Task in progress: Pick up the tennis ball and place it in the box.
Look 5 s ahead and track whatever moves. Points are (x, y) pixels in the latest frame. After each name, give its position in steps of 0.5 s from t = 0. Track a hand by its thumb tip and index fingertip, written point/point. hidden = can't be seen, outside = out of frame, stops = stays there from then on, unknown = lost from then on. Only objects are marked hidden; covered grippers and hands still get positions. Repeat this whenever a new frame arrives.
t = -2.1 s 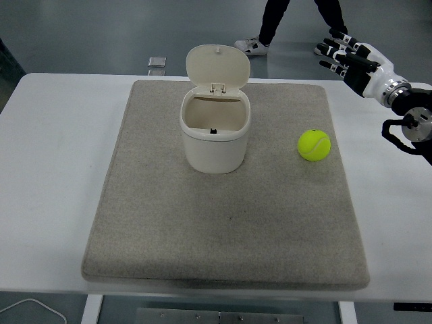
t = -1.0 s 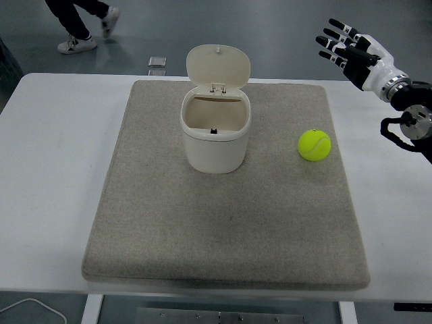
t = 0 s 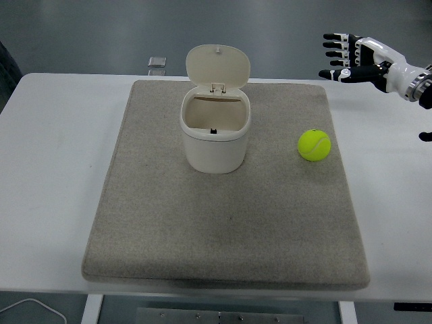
yellow tennis ball: (314, 145) (314, 145) (314, 145) (314, 145) (314, 145) (318, 142) (318, 121) (300, 99) (257, 102) (237, 92) (220, 88)
black and white robot hand: (319, 74)/(323, 36) (317, 115)/(302, 68) (325, 154)/(303, 111) (313, 160)/(291, 119) (313, 166)/(290, 129) (314, 160)/(298, 136) (315, 140)/(297, 115) (297, 121)/(274, 93) (257, 125)/(231, 97) (235, 115)/(211, 87) (216, 110)/(194, 82)

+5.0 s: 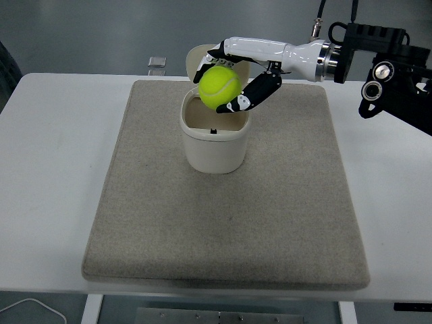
yellow tennis ball: (220, 88) (222, 94) (223, 99) (223, 105) (222, 124) (228, 127) stops
black and white robot hand: (216, 110)/(194, 82) (218, 115)/(196, 88) (219, 121)/(198, 94) (220, 123)/(190, 83) (222, 130)/(188, 87) (226, 130)/(190, 86) (246, 126)/(209, 80) (290, 114)/(265, 70) (318, 71)/(313, 38) (323, 52)/(330, 33) (321, 52)/(332, 38)

